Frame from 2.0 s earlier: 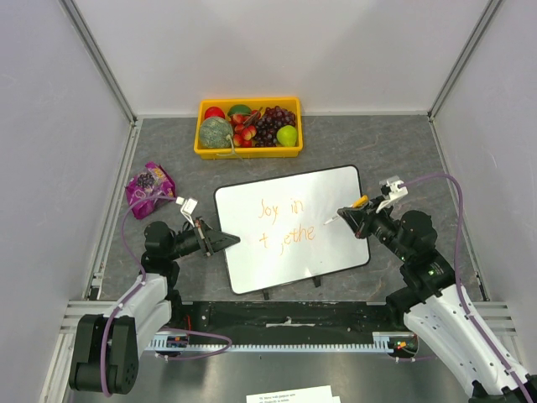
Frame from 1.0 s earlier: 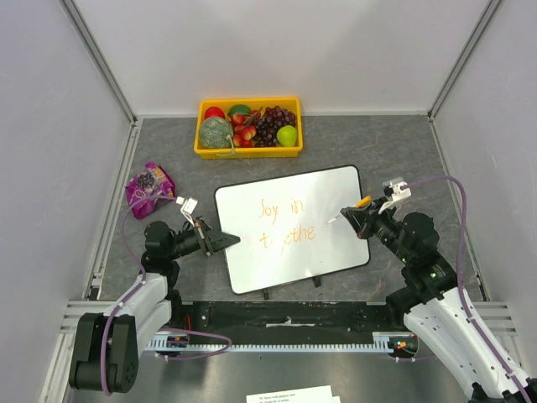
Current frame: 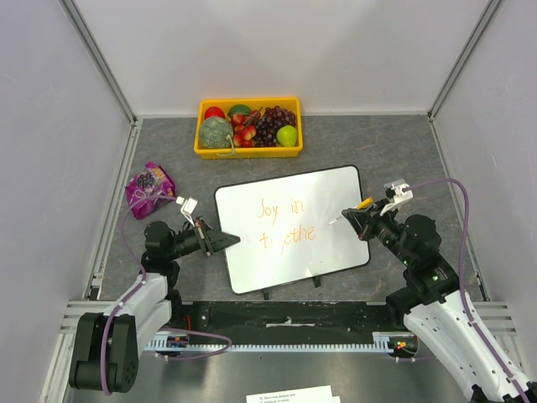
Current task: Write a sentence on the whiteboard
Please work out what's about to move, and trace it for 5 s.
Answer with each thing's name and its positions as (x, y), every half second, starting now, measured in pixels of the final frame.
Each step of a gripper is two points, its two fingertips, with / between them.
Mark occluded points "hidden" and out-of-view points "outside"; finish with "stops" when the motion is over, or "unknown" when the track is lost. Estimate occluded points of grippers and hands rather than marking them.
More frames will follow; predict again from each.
white marker with orange cap: (351, 212) (351, 212) (350, 213) (347, 214) (347, 215) (338, 211) (335, 214) (337, 217) (338, 218) (338, 212) (342, 209)
robot's right gripper: (346, 210)/(346, 210) (346, 210)/(346, 210) (346, 210)/(346, 210) (343, 213)/(343, 213) (342, 214)/(342, 214) (334, 209)/(334, 209) (332, 212)/(332, 212) (334, 216)/(334, 216) (334, 217)/(334, 217) (334, 210)/(334, 210) (339, 207)/(339, 207)

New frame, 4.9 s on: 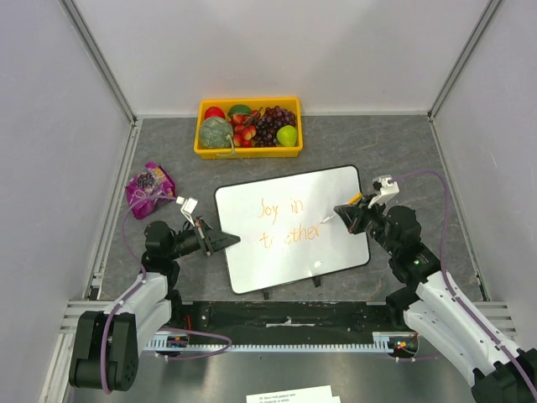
white marker with orange cap: (341, 208) (344, 214) (345, 210) (346, 215) (346, 217) (346, 210) (348, 210) (349, 215) (350, 211) stops
robot's right gripper: (339, 207)/(339, 207) (341, 213)/(341, 213) (342, 208)/(342, 208) (343, 213)/(343, 213) (343, 216)/(343, 216) (344, 208)/(344, 208) (346, 208)/(346, 208) (346, 215)/(346, 215) (346, 210)/(346, 210) (349, 210)/(349, 210) (353, 207)/(353, 207)

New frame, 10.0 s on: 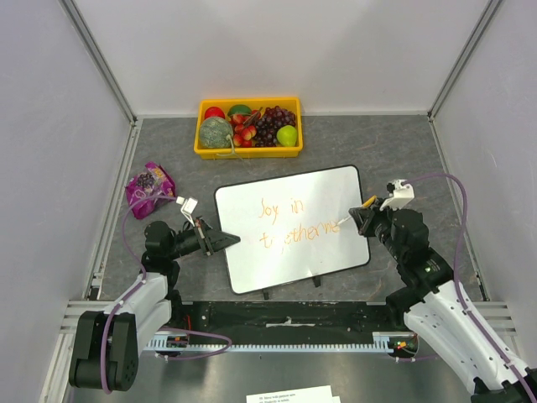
robot's left gripper: (238, 238)/(238, 238) (238, 238)/(238, 238) (238, 238)/(238, 238) (238, 238)/(238, 238) (238, 238)/(238, 238) (238, 238)/(238, 238) (238, 238)/(238, 238) (238, 238)/(238, 238) (237, 239)/(238, 239) (228, 232)/(236, 237) (214, 217)/(228, 220)

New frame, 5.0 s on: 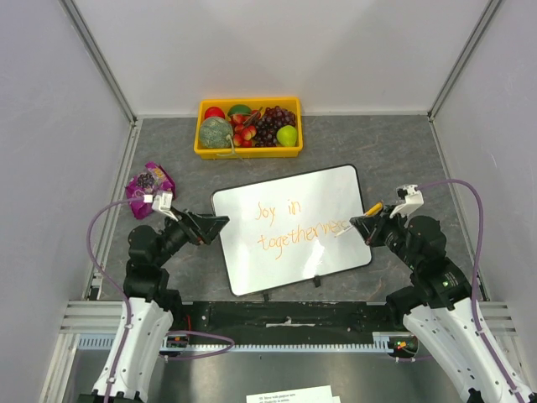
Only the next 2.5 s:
white marker with orange cap: (358, 220) (348, 246) (351, 270) (352, 280) (357, 294) (357, 290)
robot's left gripper: (212, 214)/(226, 216) (196, 201)/(215, 199) (196, 201)/(217, 201) (197, 203)/(217, 203) (196, 205)/(217, 204) (186, 207)/(209, 201)
robot's right gripper: (354, 219)/(354, 219) (344, 245)/(344, 245) (347, 271)/(347, 271) (346, 263)/(367, 268) (348, 244)/(373, 250) (371, 202)/(401, 209)

